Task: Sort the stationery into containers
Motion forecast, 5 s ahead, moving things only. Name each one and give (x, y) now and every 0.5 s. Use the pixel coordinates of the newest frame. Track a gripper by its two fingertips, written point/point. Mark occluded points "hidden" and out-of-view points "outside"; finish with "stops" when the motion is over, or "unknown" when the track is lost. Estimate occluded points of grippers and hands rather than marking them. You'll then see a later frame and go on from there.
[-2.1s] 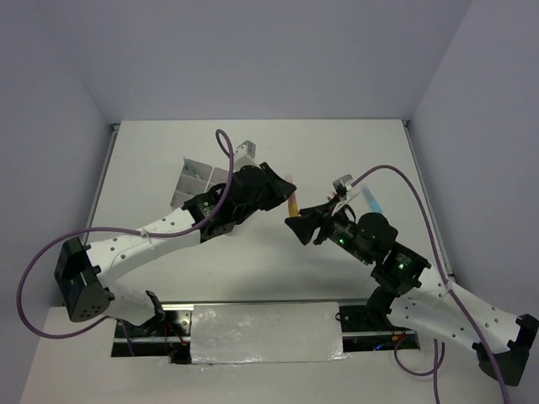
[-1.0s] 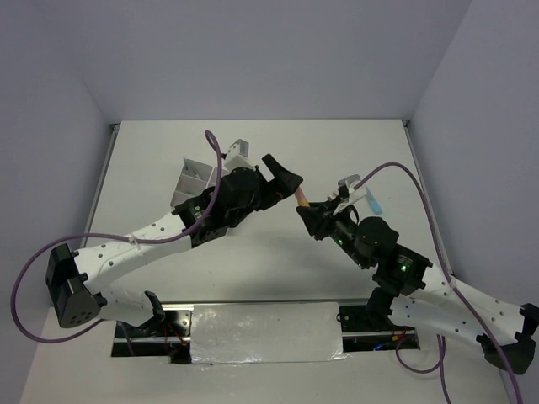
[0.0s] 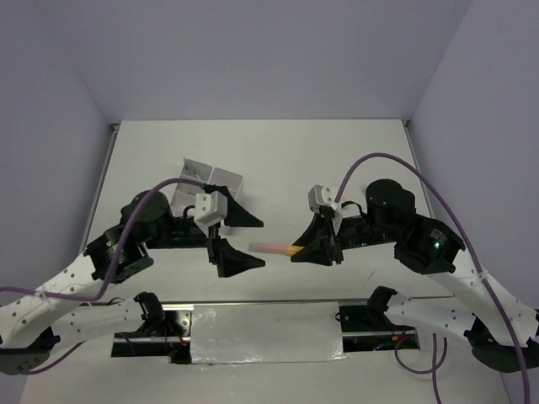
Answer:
orange highlighter: (277, 249) (278, 249) (279, 242) (280, 226) (281, 212) (281, 209) (278, 203) (258, 179) hidden hidden hidden
robot's left gripper: (263, 225)/(266, 261) (272, 249)/(271, 254) (271, 240)/(271, 246) (271, 224)/(271, 228) (273, 218)/(273, 222) (276, 220)/(276, 224) (241, 183)/(262, 182) (140, 212)/(174, 203) (132, 222)/(167, 215) stops
robot's right gripper: (289, 256)/(288, 249) (286, 257)/(286, 250) (291, 250)/(299, 216) (299, 215)/(308, 193) (293, 211)/(294, 198) (288, 204)/(288, 200) (287, 187)/(290, 184) (241, 162)/(246, 158) (215, 164)/(219, 159) stops

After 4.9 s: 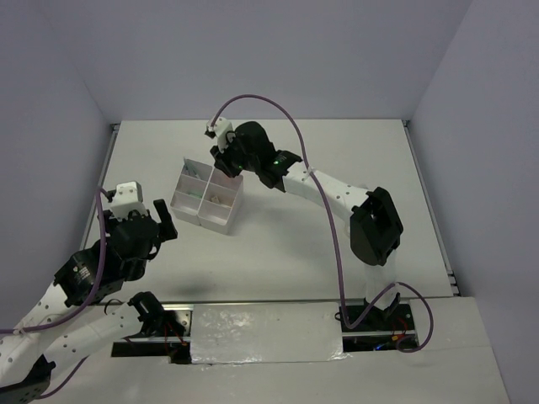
blue highlighter: (371, 199) (371, 199) hidden (371, 199) (371, 199) (361, 194) (346, 187) (329, 181) (268, 206) (264, 205) (261, 204)
robot's left gripper: (134, 220)/(169, 214) (136, 220)/(171, 214) (137, 220)/(172, 215) (135, 221)/(169, 215) (138, 219)/(172, 215) (146, 218)/(180, 215) (146, 218)/(180, 216) (196, 204)/(224, 203) (235, 192)/(255, 187) (258, 200)/(262, 199) (259, 199)/(261, 198)
robot's right gripper: (216, 165)/(219, 160) (215, 164)/(218, 160) (212, 169)/(222, 155) (266, 132)/(287, 124) (358, 185)/(376, 193) (366, 197)/(385, 203) (367, 200)/(373, 202) (326, 174)/(333, 174) (264, 216)/(269, 211) (259, 213)/(264, 207) (262, 226)/(282, 202)

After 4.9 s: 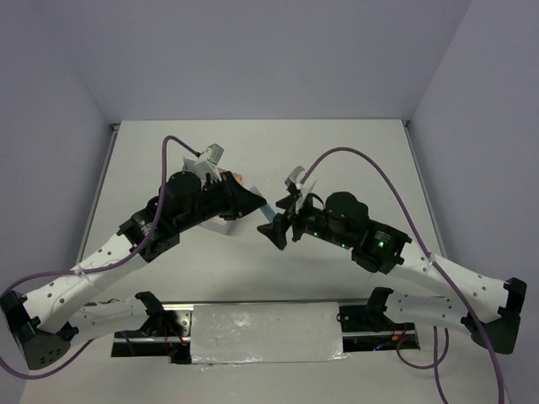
blue highlighter: (264, 205) (248, 199) (234, 194) (235, 195) (233, 194) (231, 194) (232, 176) (234, 158) (233, 161) hidden (231, 187)
robot's left gripper: (261, 200)/(264, 199) (239, 199)/(240, 199) (225, 189)/(224, 190) (225, 190)/(224, 191) (225, 191)/(224, 192) (225, 194)/(223, 196) (219, 192)/(221, 194) (152, 200)/(185, 191) (127, 218)/(161, 211) (135, 216)/(169, 211) (137, 216)/(171, 212)
robot's right gripper: (258, 225)/(274, 204) (282, 212)/(293, 202) (262, 212)/(263, 204) (256, 209)/(255, 202) (246, 201)/(247, 198) (245, 202)/(247, 198) (247, 192)/(249, 189) (240, 139)/(245, 135) (232, 163)/(235, 158) (226, 174)/(229, 169) (220, 180)/(235, 158)

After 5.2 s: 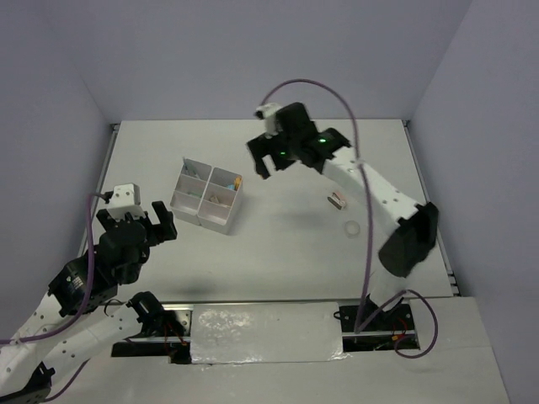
clear tape roll: (352, 229) (352, 229) (352, 229) (346, 227) (294, 220) (276, 221) (275, 221) hidden hidden hidden hidden
robot's left gripper: (137, 216)/(171, 212) (139, 216)/(173, 212) (149, 214)/(183, 213) (150, 214)/(183, 213) (234, 215)/(258, 213) (264, 220)/(279, 220) (260, 214)/(266, 214) (170, 192)/(175, 187) (175, 198)/(180, 194) (176, 201)/(181, 195) (174, 209)/(187, 193)
robot's right gripper: (257, 170)/(280, 155) (340, 219)/(357, 222) (356, 227)/(365, 231) (356, 230)/(356, 230) (294, 218)/(294, 218) (278, 220)/(278, 220) (268, 220)/(290, 219) (288, 212)/(314, 215) (289, 217)/(316, 217) stops

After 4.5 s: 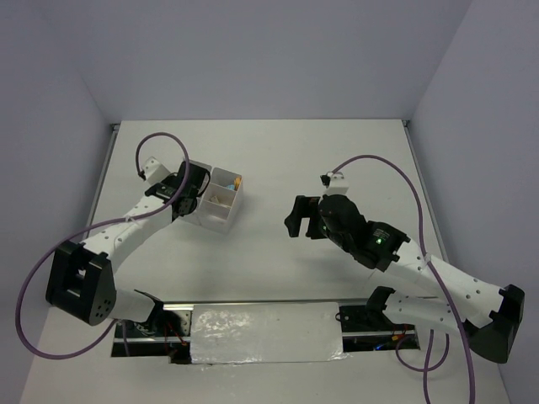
small pink stapler: hidden hidden hidden (336, 201) (322, 205) (275, 216) (269, 224) (268, 218) (268, 215) hidden hidden
robot's left gripper: (176, 201)/(181, 195) (174, 209)/(187, 194) (164, 190)/(190, 174) (170, 210)/(199, 205) (175, 211)/(204, 207) (218, 198)/(237, 192) (257, 213)/(272, 211) (266, 214)/(275, 214) (243, 201)/(253, 200) (195, 185)/(205, 181) (202, 188)/(212, 185)
robot's right gripper: (286, 220)/(314, 219) (288, 220)/(316, 218) (318, 205)/(344, 205) (321, 203)/(344, 199) (326, 206)/(334, 204) (271, 223)/(277, 216) (264, 229)/(271, 221) (263, 224)/(270, 216) (265, 232)/(288, 210) (323, 233)/(348, 225) (335, 232)/(362, 229)

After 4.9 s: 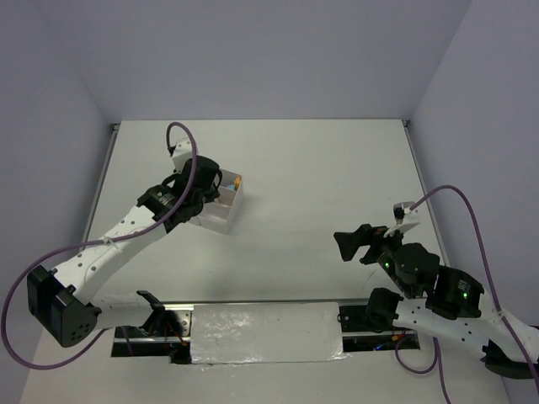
robot's left gripper: (201, 188)/(212, 185) (202, 190)/(212, 186) (204, 194)/(215, 190) (206, 193)/(216, 189) (207, 200)/(216, 195) (203, 204)/(211, 198) (203, 205)/(211, 199) (201, 211)/(214, 200) (187, 202)/(212, 186) (122, 201)/(156, 189) (85, 235)/(119, 225)
robot's right gripper: (335, 232)/(362, 229) (335, 232)/(361, 230) (334, 232)/(361, 230) (333, 233)/(360, 230) (332, 234)/(359, 231) (329, 236)/(355, 232) (326, 238)/(353, 232) (324, 240)/(351, 233) (324, 238)/(352, 232) (367, 210)/(398, 207) (423, 223)/(445, 219)

